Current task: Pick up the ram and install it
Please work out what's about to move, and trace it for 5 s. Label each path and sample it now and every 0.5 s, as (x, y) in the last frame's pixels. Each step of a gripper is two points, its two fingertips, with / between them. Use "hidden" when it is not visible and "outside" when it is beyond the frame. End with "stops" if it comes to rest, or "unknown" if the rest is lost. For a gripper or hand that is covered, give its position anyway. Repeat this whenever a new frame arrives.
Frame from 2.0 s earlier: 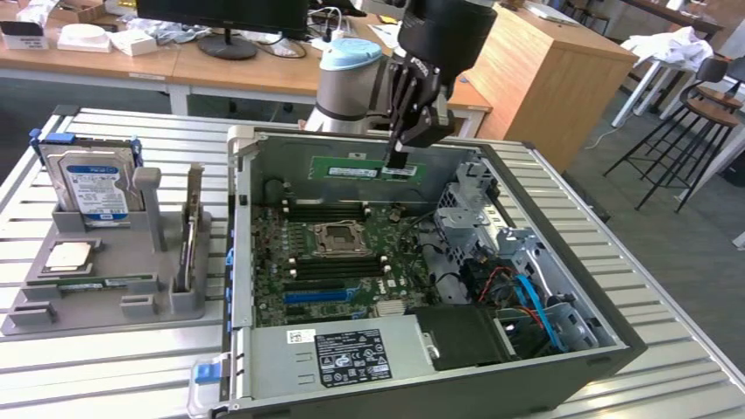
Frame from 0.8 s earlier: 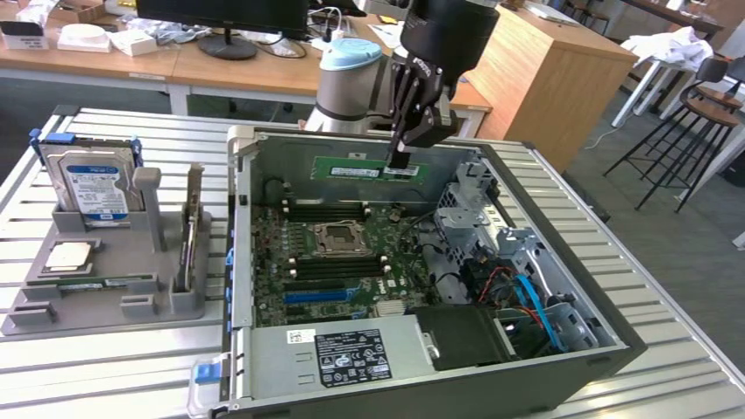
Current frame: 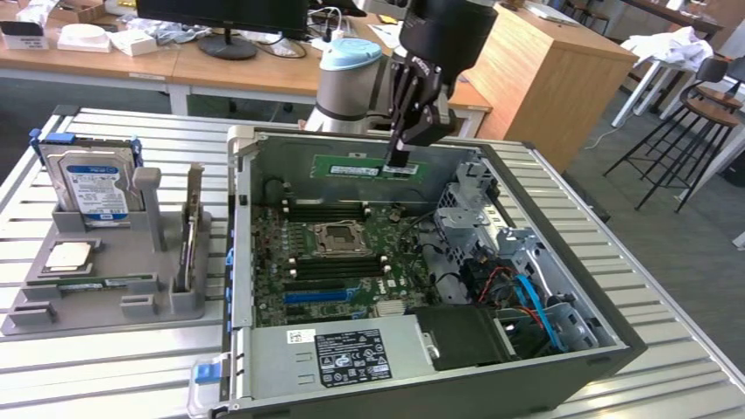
green RAM stick: (368, 169) (366, 166) (364, 163) (362, 160) (360, 157) stops
gripper: (393, 163)/(393, 164) (390, 160)/(391, 161) (388, 156)/(388, 157) (386, 153)/(386, 153) (384, 151)/(385, 152) stops

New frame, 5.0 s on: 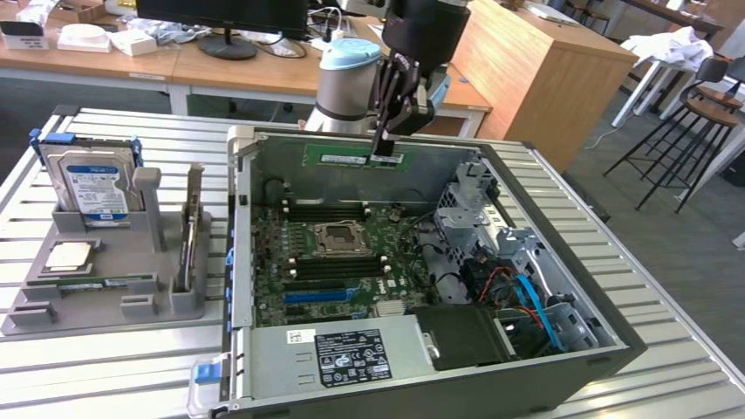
green RAM stick: (355, 157) (355, 160) (355, 163) (354, 166) (354, 170) (353, 173) (352, 177) (352, 180) (351, 184) (350, 188) (350, 191)
gripper: (379, 152)/(379, 153) (379, 154)/(380, 155) (378, 157)/(379, 158) (377, 161)/(378, 162) (376, 165)/(377, 165) (375, 168)/(376, 169) (374, 172)/(375, 172) (373, 175)/(374, 176) (373, 178)/(373, 179) (372, 181)/(372, 182) (371, 184)/(371, 185)

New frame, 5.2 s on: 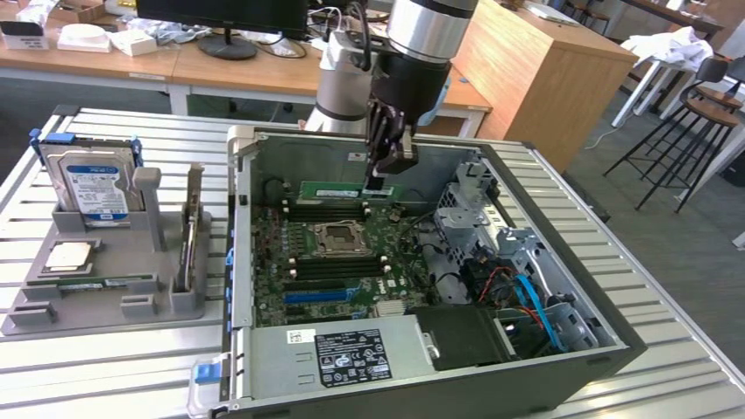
green RAM stick: (349, 192) (349, 196) (348, 199) (348, 200) (348, 200) (348, 201) (348, 203) (347, 206) (346, 210) stops
gripper: (370, 186)/(371, 186) (370, 189)/(370, 189) (369, 192)/(369, 193) (368, 195)/(368, 195) (368, 195)/(368, 195) (368, 195)/(368, 195) (368, 195)/(368, 196) (367, 198)/(367, 199) (366, 202)/(366, 203) (365, 206)/(365, 207) (364, 209)/(364, 210)

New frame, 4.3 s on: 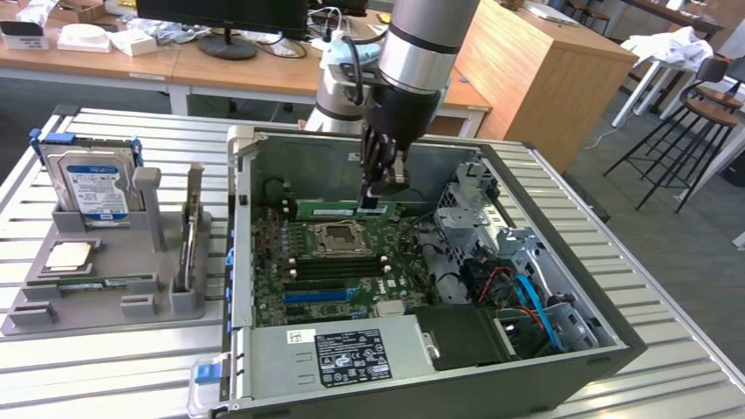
green RAM stick: (346, 212) (345, 214) (345, 217) (344, 219) (343, 222) (343, 224) (342, 227) (340, 229) stops
gripper: (365, 204)/(365, 205) (364, 208)/(364, 209) (363, 211)/(364, 212) (363, 214)/(363, 214) (362, 215)/(362, 216) (362, 218)/(362, 218) (361, 220)/(361, 221) (360, 222)/(360, 223) stops

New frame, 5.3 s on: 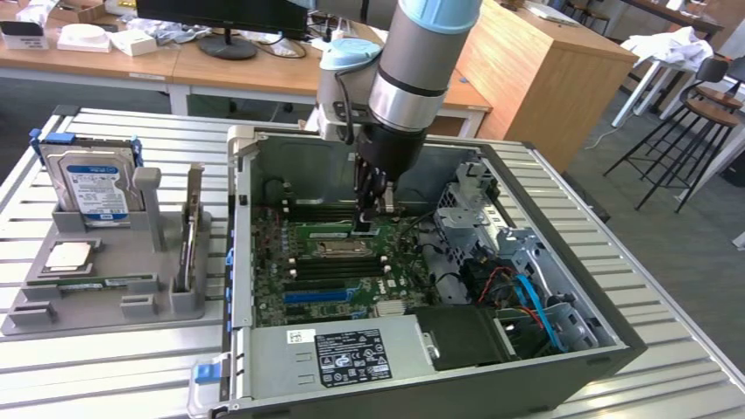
green RAM stick: (340, 234) (343, 234) (345, 234) (346, 235) (346, 237) (347, 241) (347, 242) (346, 244) stops
gripper: (359, 228)/(359, 228) (361, 228)/(361, 228) (364, 228)/(364, 228) (364, 228)/(364, 228) (365, 230)/(365, 230) (366, 234)/(366, 235) (367, 235)/(367, 236) (366, 236)/(367, 237) stops

